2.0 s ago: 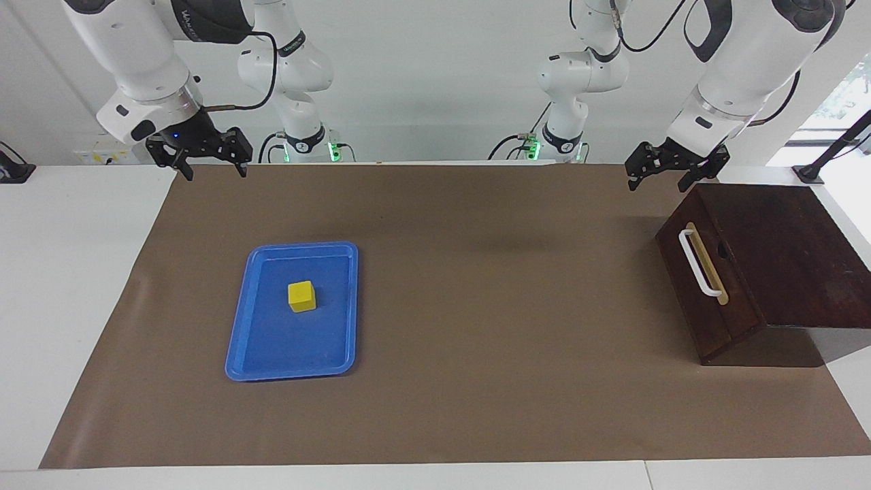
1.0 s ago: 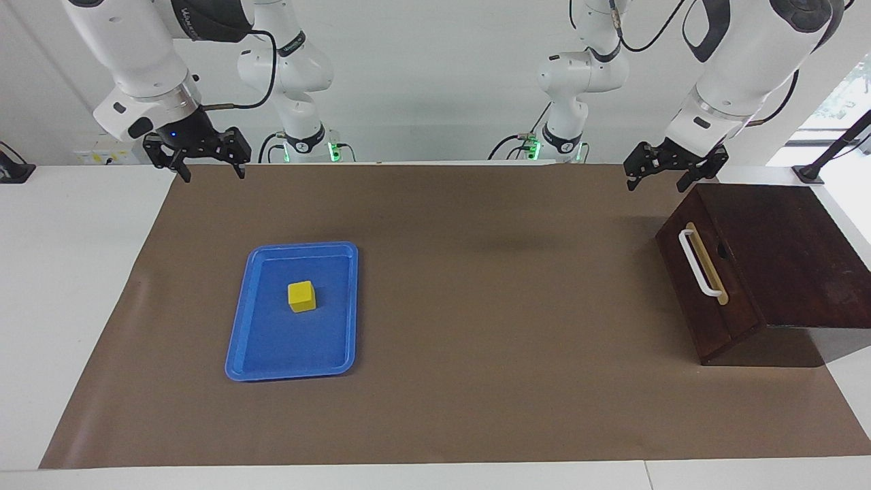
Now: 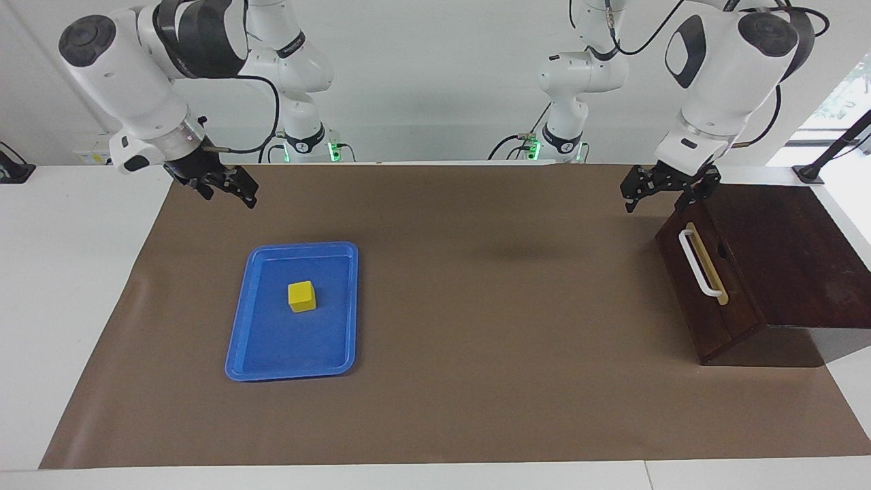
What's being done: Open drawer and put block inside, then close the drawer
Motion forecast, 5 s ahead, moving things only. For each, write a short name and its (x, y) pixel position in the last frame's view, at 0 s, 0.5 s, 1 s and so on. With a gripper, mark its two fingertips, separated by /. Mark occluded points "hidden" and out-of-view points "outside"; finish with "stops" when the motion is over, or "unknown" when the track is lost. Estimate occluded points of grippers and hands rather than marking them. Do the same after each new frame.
yellow block: (302, 295) (302, 295) (302, 295) (302, 295) (302, 295) (302, 295) (302, 294) (307, 295) (343, 288) (412, 273) (453, 262)
wooden drawer with white handle: (761, 267) (761, 267) (761, 267) (743, 267) (703, 266) (679, 264) stops
robot's left gripper: (640, 245)/(686, 243) (662, 271)/(709, 269) (660, 274)/(704, 273) (636, 278)/(680, 276) (581, 279)/(622, 276) (573, 275)/(614, 271) (581, 252)/(623, 242) (560, 206)/(586, 183) (559, 218)/(567, 187) (572, 241)/(561, 207) (522, 263)/(506, 230)
robot's right gripper: (255, 235)/(272, 260) (278, 254)/(284, 284) (289, 270)/(292, 302) (297, 277)/(300, 309) (297, 278)/(300, 310) (297, 279)/(300, 310) (300, 288)/(301, 306) (301, 290)/(303, 309) (336, 281)/(339, 301) (410, 264)/(415, 285) (458, 250)/(462, 270)

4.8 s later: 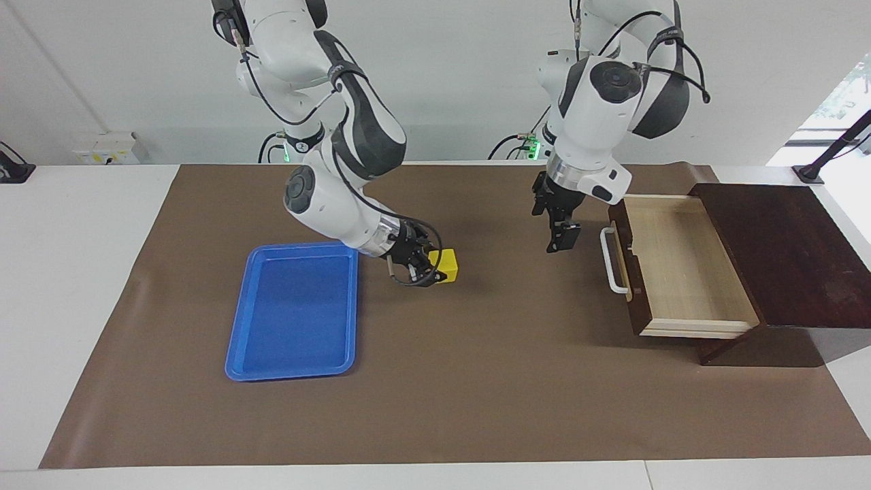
yellow block: (444, 265) (465, 257) (468, 255) (468, 254) (468, 253) (497, 248) (595, 231) (650, 236) (670, 248) (664, 250) (661, 250)
robot's left gripper: (542, 253)/(527, 219) (508, 268)/(491, 236) (484, 265)/(470, 233) (482, 266)/(472, 246) (481, 266)/(472, 247) (497, 262)/(490, 242) (632, 240)/(622, 218) (691, 251)/(681, 230) (680, 262)/(672, 242) (683, 265)/(669, 234) (629, 261)/(619, 227)
robot's right gripper: (445, 255)/(449, 276) (463, 248)/(467, 268) (464, 246)/(468, 267) (463, 245)/(468, 265) (462, 245)/(467, 265) (452, 239)/(457, 275) (424, 245)/(427, 282) (346, 235)/(363, 265) (261, 225)/(298, 236) (197, 200)/(247, 199) (174, 178)/(225, 173)

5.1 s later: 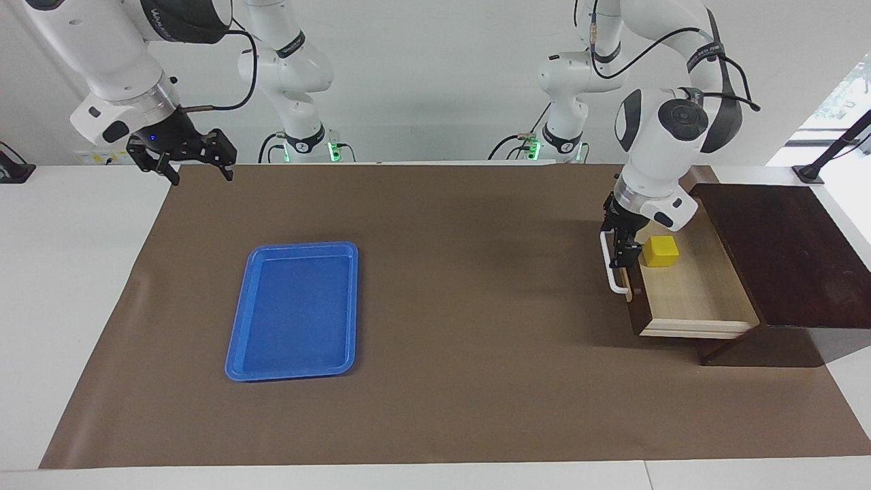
yellow block: (661, 250) (670, 252) (686, 252) hidden hidden hidden hidden hidden hidden hidden hidden
wooden drawer with white handle: (679, 264) (687, 265) (709, 265) (748, 266) (761, 267) stops
robot's left gripper: (616, 265)/(607, 231) (635, 270)/(626, 236) (670, 269)/(657, 236) (720, 266)/(704, 234) (695, 257)/(690, 223) (643, 206)/(668, 183) (619, 203)/(659, 193) (619, 201)/(660, 195) (622, 198)/(664, 192) (632, 196)/(675, 193) (635, 198)/(678, 195)

